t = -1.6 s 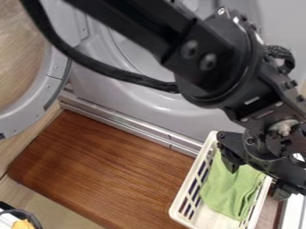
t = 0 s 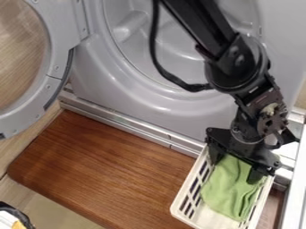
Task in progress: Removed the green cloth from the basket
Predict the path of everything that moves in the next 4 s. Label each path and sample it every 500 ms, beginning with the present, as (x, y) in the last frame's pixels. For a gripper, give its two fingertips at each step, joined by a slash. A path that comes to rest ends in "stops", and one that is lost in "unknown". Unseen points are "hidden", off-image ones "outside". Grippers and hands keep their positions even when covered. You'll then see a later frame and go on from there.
green cloth: (236, 182) (253, 190) (256, 193) (261, 184) (225, 168) (185, 158) (169, 171) (156, 182) (155, 188)
white plastic basket: (225, 187) (243, 194) (247, 193) stops
black robot gripper: (214, 164)/(250, 184) (232, 174)/(247, 183) (239, 177)/(248, 184) (249, 163)/(258, 169) (209, 145)/(218, 151) (163, 135)/(172, 140) (150, 151)/(158, 155) (138, 165)/(149, 169) (134, 170)/(157, 178)

